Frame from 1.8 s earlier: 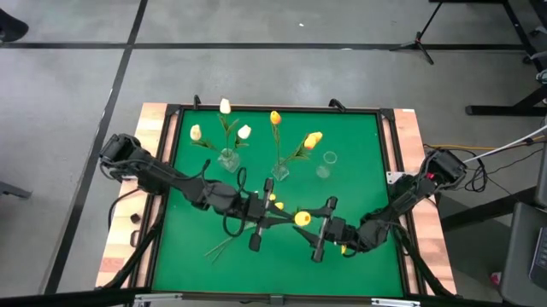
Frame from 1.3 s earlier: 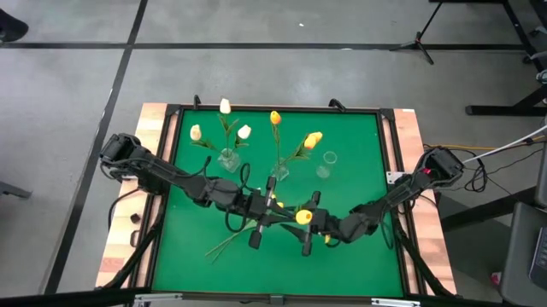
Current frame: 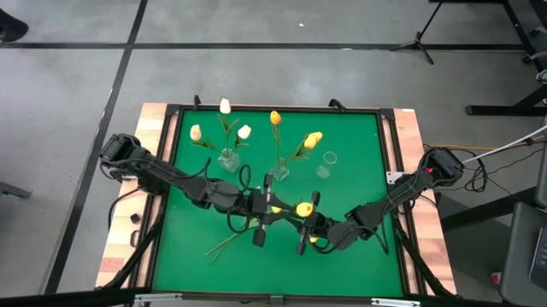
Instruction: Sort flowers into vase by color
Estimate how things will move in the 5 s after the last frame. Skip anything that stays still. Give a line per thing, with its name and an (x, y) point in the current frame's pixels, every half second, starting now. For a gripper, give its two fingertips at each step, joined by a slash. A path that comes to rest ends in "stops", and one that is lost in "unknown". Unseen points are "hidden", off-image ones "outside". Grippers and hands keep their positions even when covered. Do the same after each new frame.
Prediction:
yellow tulip: (297, 212) (295, 212) (350, 166) (361, 158) (374, 148) (405, 130) (400, 138) (405, 140) (395, 153) (388, 161) (413, 128)
robot's left gripper: (296, 212)/(295, 216) (275, 197)/(275, 208) (224, 177)/(225, 188) (213, 179)/(213, 190) (198, 176)/(196, 186) (194, 172)/(191, 182) (192, 179)/(188, 189) (201, 173)/(197, 183) (207, 172)/(203, 182) (209, 159)/(207, 166) (209, 162)/(206, 170)
robot's right gripper: (281, 215)/(281, 215) (285, 207)/(285, 207) (333, 169)/(333, 169) (355, 154)/(355, 154) (357, 154)/(357, 154) (380, 139)/(380, 139) (373, 151)/(373, 151) (381, 148)/(381, 148) (382, 152)/(382, 152) (357, 175)/(357, 175) (388, 132)/(388, 132)

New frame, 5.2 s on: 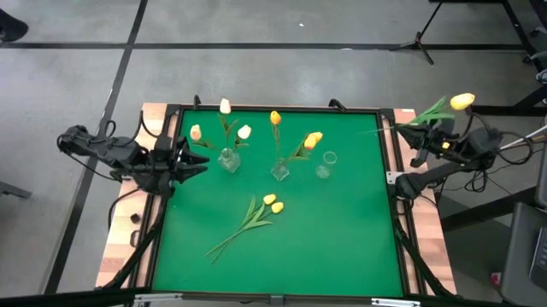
yellow tulip: (423, 118) (394, 136) (367, 141) (359, 136) (350, 133) (337, 134) (328, 134) stops
robot's left gripper: (210, 161)/(208, 168) (212, 159)/(211, 166) (215, 162)/(213, 169) (215, 163)/(214, 170) (215, 163)/(214, 170) (215, 165)/(214, 172) (215, 161)/(215, 168) (215, 182)/(214, 188) (231, 209)/(233, 216) (234, 222)/(235, 230) (235, 227)/(237, 234)
robot's right gripper: (394, 126)/(394, 126) (367, 145)/(367, 145) (350, 146)/(350, 146) (343, 142)/(343, 142) (341, 144)/(341, 144) (333, 146)/(334, 144) (334, 147)/(338, 140) (333, 171)/(332, 164) (327, 181)/(328, 172) (327, 181)/(327, 173) (322, 184)/(323, 176)

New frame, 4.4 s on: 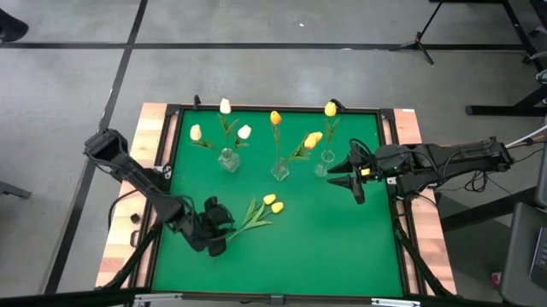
yellow tulip: (251, 224) (251, 224) (251, 224) (250, 224) (253, 225) (259, 223) (264, 215) (267, 204) (268, 195) (264, 189) (274, 185)
robot's left gripper: (234, 222)/(235, 230) (235, 226)/(237, 234) (236, 228)/(238, 236) (238, 226)/(239, 231) (240, 229)/(241, 229) (247, 227)/(247, 227) (251, 220)/(251, 220) (249, 210)/(249, 210) (255, 204)/(255, 204) (248, 200)/(248, 200) (263, 197)/(263, 197)
robot's right gripper: (327, 181)/(327, 173) (323, 183)/(324, 175) (321, 185)/(322, 177) (321, 185)/(322, 177) (321, 185)/(322, 177) (321, 188)/(321, 180) (343, 209)/(337, 199) (339, 207)/(336, 196) (312, 217)/(311, 206) (296, 207)/(296, 195) (286, 199)/(286, 187)

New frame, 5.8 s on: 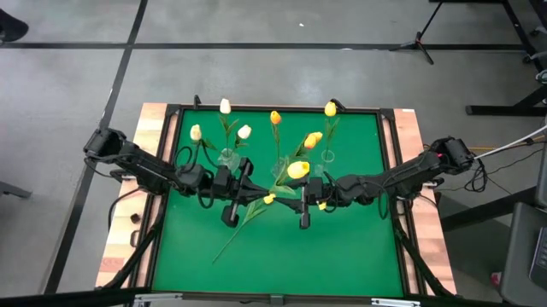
robot's right gripper: (274, 198)/(274, 187) (269, 199)/(270, 188) (269, 197)/(269, 186) (268, 198)/(268, 187) (265, 200)/(266, 189) (265, 200)/(266, 189) (265, 200)/(266, 189) (265, 200)/(266, 190) (265, 196)/(265, 190) (265, 195)/(265, 194) (265, 195)/(265, 195)

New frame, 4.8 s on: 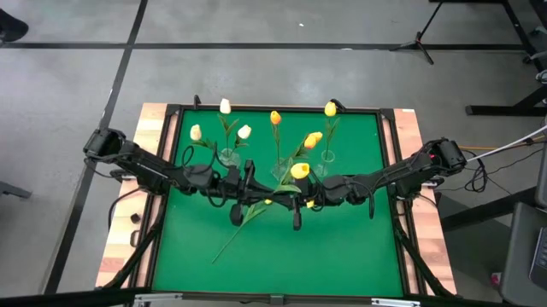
yellow tulip: (285, 182) (285, 181) (300, 162) (343, 152) (363, 144) (359, 140) (354, 135) (349, 136) (345, 142) (342, 147) (341, 148)
robot's left gripper: (274, 194)/(273, 197) (274, 194)/(271, 202) (248, 182)/(246, 192) (220, 167)/(220, 176) (216, 165)/(216, 174) (216, 168)/(216, 178) (212, 170)/(210, 180) stops
robot's right gripper: (265, 194)/(265, 194) (266, 192)/(266, 192) (283, 170)/(283, 170) (320, 153)/(320, 153) (349, 146)/(349, 146) (338, 145)/(338, 145) (337, 140)/(337, 140) (333, 141)/(333, 141) (334, 144)/(334, 144) (331, 149)/(335, 144) (330, 153)/(336, 145)

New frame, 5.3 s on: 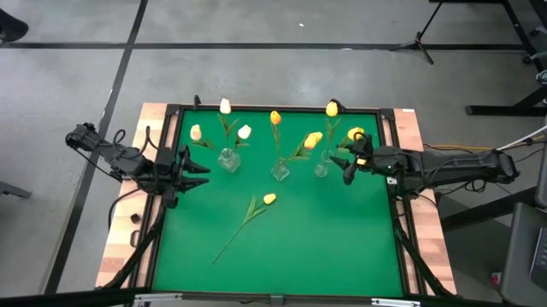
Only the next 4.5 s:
yellow tulip: (247, 220) (247, 220) (247, 220) (247, 220) (247, 220) (246, 221) (246, 220) (247, 221) (254, 224) (264, 226)
robot's left gripper: (210, 172)/(208, 180) (211, 177)/(209, 185) (226, 202)/(225, 209) (239, 215)/(241, 223) (243, 207)/(246, 214) (248, 212)/(251, 218) (248, 215)/(251, 221) (250, 217)/(250, 217) (255, 221)/(255, 221) (265, 226)/(265, 226)
robot's right gripper: (330, 157)/(336, 146) (335, 167)/(341, 157) (341, 174)/(348, 164) (341, 174)/(348, 165) (340, 174)/(347, 165) (340, 175)/(346, 166) (340, 175)/(346, 166) (340, 179)/(345, 170) (341, 183)/(346, 174) (344, 185)/(345, 177)

